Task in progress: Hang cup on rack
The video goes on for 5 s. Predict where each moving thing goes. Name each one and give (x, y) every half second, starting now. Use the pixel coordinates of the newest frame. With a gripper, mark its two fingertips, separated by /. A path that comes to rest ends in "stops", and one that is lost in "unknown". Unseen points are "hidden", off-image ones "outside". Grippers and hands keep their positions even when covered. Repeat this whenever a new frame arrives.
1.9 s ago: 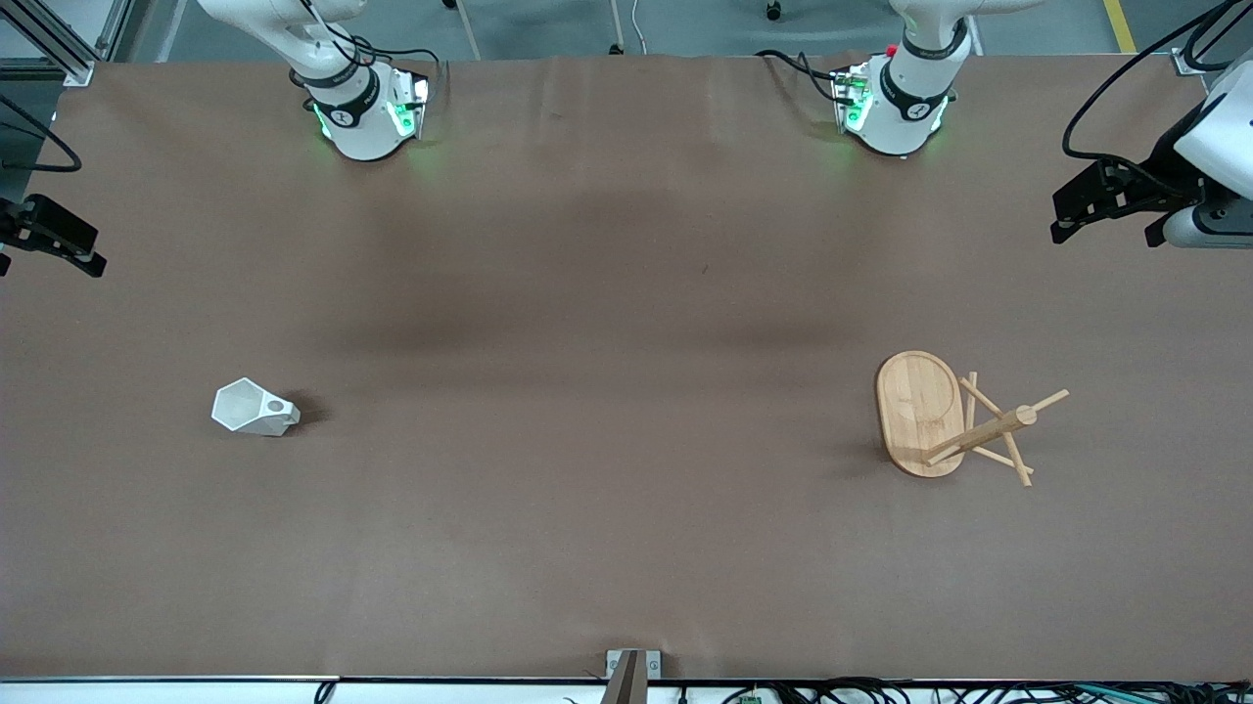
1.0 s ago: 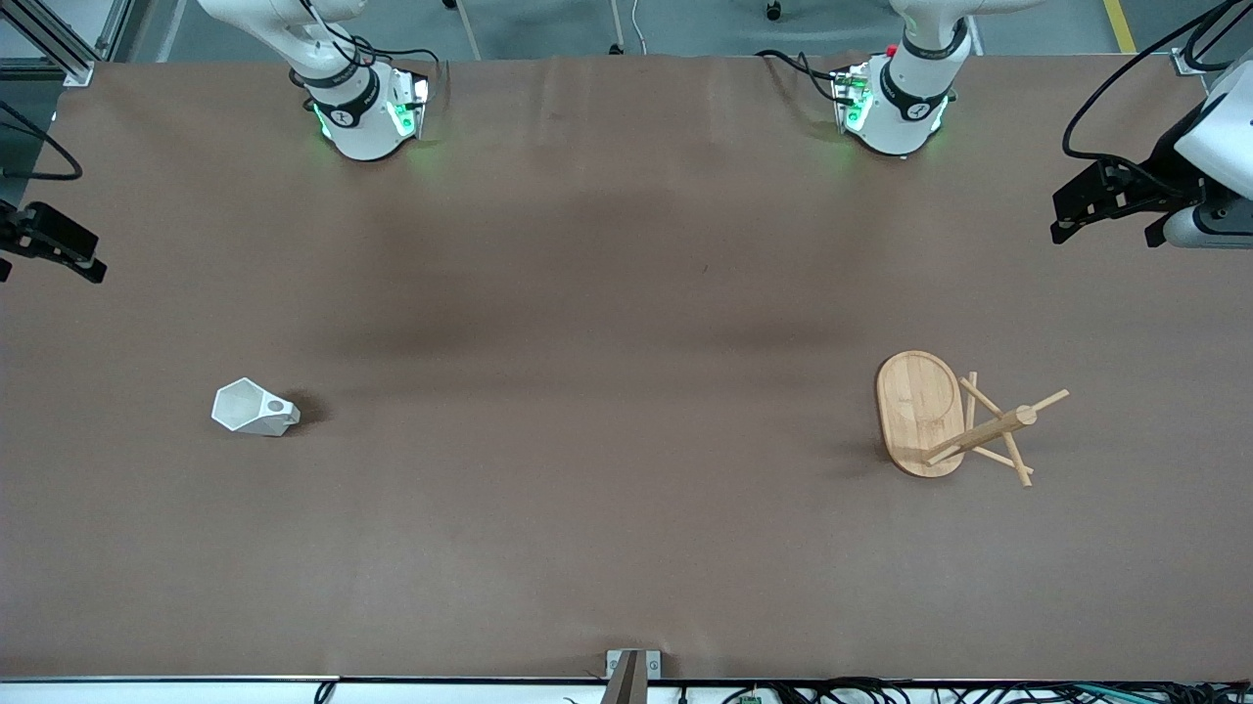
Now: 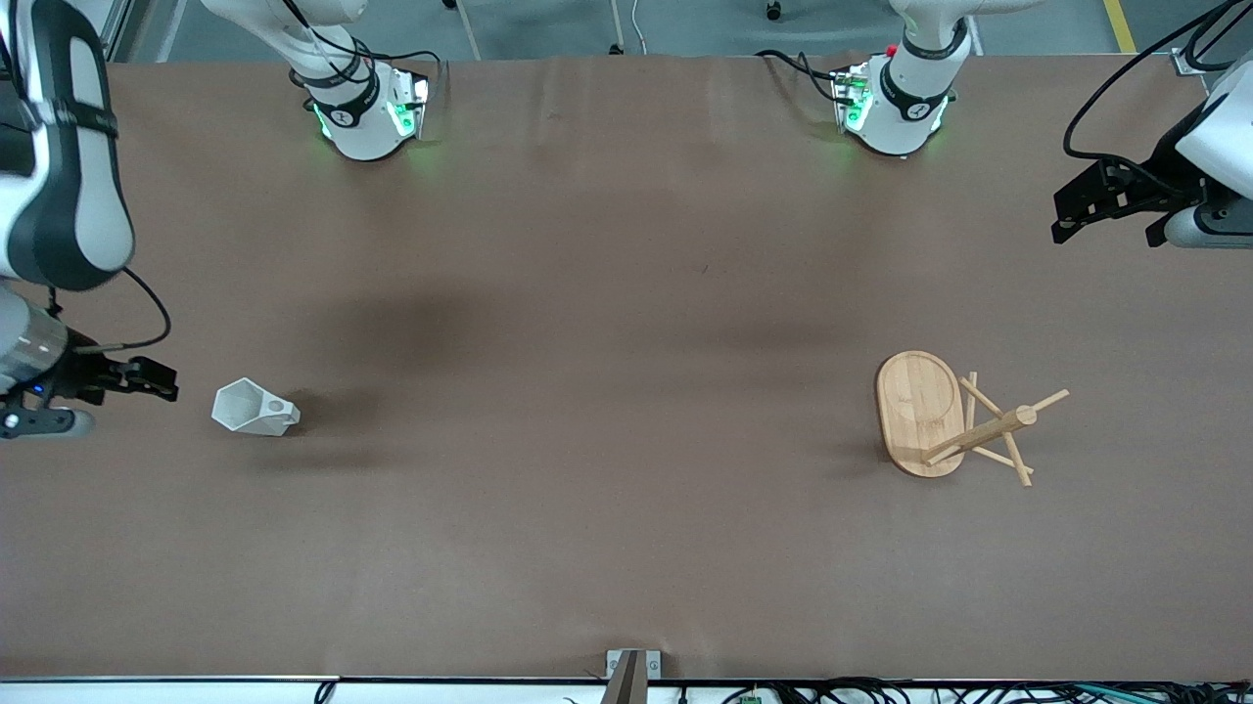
white faceted cup: (254, 407) (254, 407) (254, 407) (254, 407) (253, 407) (229, 400) (229, 379) (345, 335) (454, 285) (507, 251) (542, 225)
robot's left gripper: (1059, 236)/(1146, 239) (1061, 235)/(1147, 238) (1060, 236)/(1147, 239) (1059, 237)/(1146, 240) (1059, 237)/(1146, 240) (1060, 238)/(1146, 241) (1037, 238)/(1124, 244) (879, 238)/(961, 265) (725, 194)/(793, 242) (628, 174)/(681, 231) (597, 143)/(643, 201)
robot's right gripper: (102, 397)/(169, 394) (155, 412)/(211, 406) (179, 409)/(229, 405) (188, 410)/(235, 405) (211, 412)/(223, 411) (206, 408)/(209, 408) (184, 387)/(187, 387) (302, 352)/(304, 350) (426, 312)/(427, 310) (485, 274)/(485, 272) (525, 253)/(525, 251)

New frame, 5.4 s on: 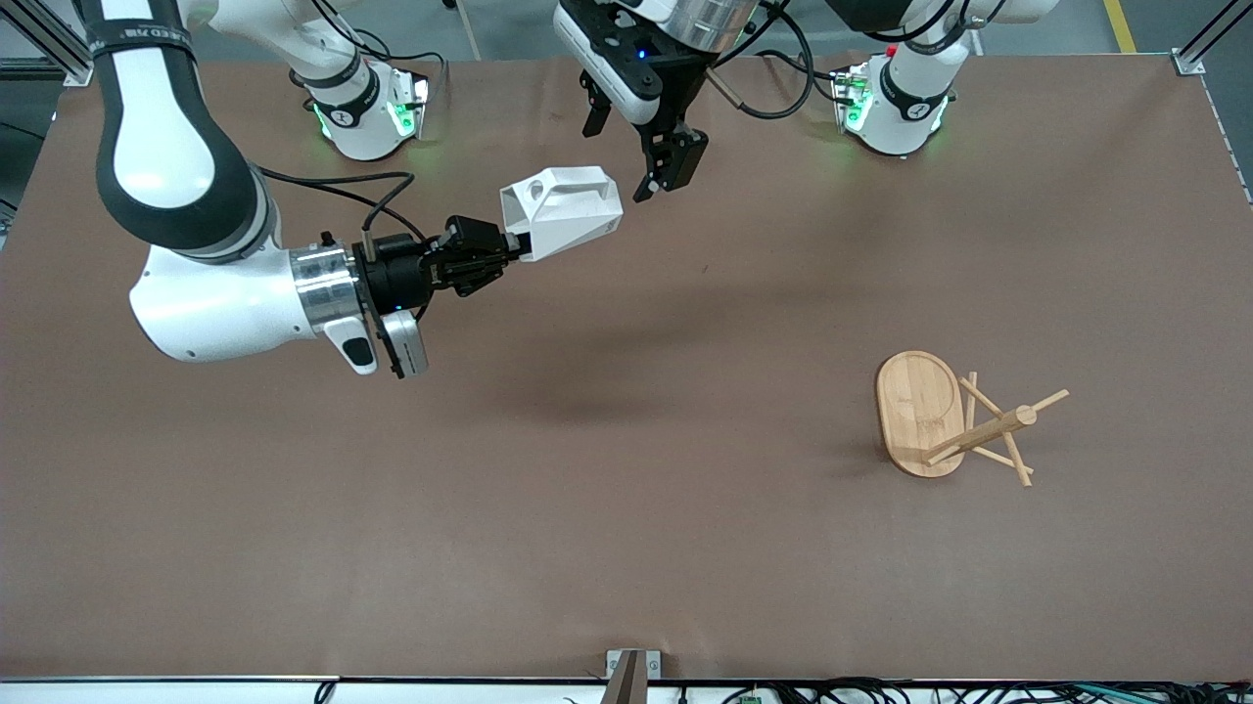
white faceted cup: (560, 211) (567, 202) (574, 192) (580, 184) (588, 192) (617, 271) (693, 327) (774, 352) (855, 376) (899, 382) (896, 374)
robot's left gripper: (592, 136)/(639, 196) (590, 141)/(636, 200) (590, 151)/(635, 210) (597, 166)/(628, 209) (605, 176)/(637, 219) (628, 245)/(662, 285) (693, 295)/(738, 327) (773, 327)/(822, 349) (839, 345)/(888, 359) (877, 348)/(922, 359) (877, 340)/(920, 352)
robot's right gripper: (540, 243)/(540, 241) (556, 231)/(557, 229) (569, 218)/(569, 216) (567, 216)/(568, 211) (558, 231)/(560, 192) (495, 287)/(504, 249) (369, 360)/(396, 333) (199, 372)/(245, 355) (67, 349)/(143, 340) (34, 274)/(118, 273) outside/(79, 284)

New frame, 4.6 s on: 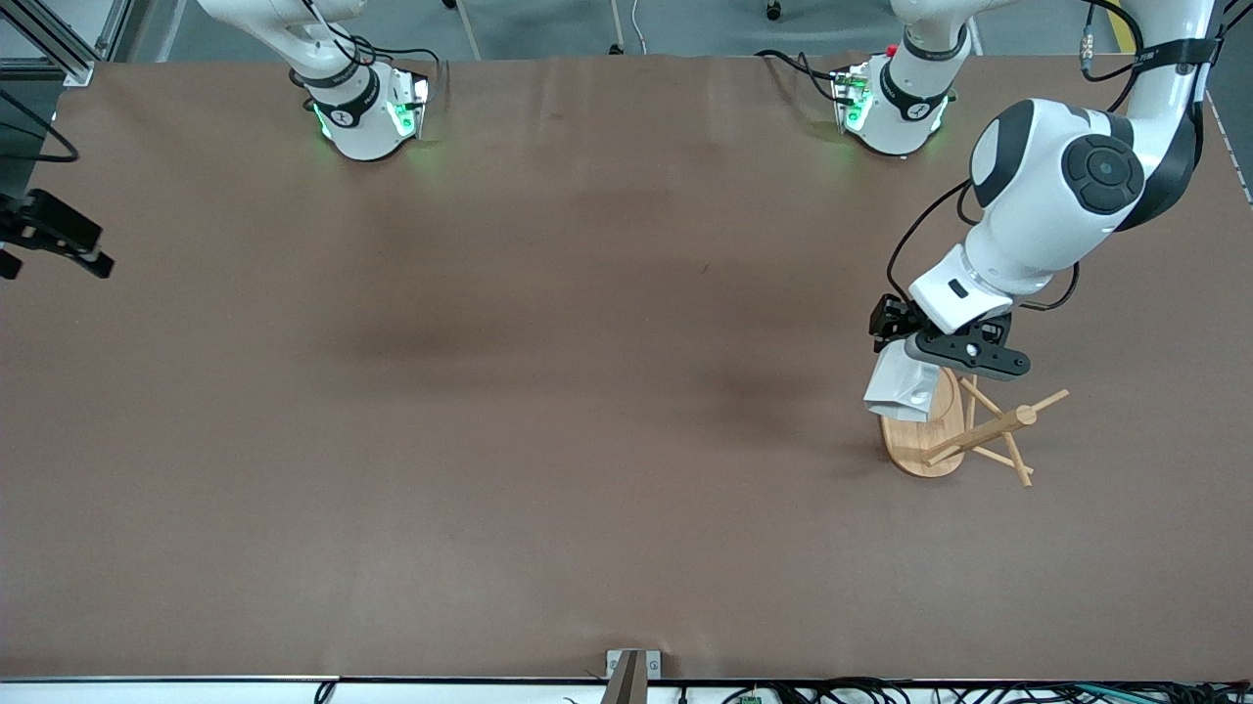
white faceted cup: (903, 381) (895, 374) (920, 375) (930, 380) (941, 385) (950, 391) (954, 403) (957, 415) stops
robot's left gripper: (879, 348)/(925, 359) (878, 339)/(922, 352) (906, 339)/(949, 354) (926, 342)/(968, 357) (929, 347)/(971, 362) (934, 353)/(976, 368) (935, 355)/(994, 376) (970, 354)/(1036, 374) (1019, 343)/(1095, 359) (1064, 317)/(1149, 329) (1052, 247)/(1144, 260)
robot's right gripper: (24, 272)/(108, 271) (1, 279)/(84, 283) (27, 269)/(106, 273) stops

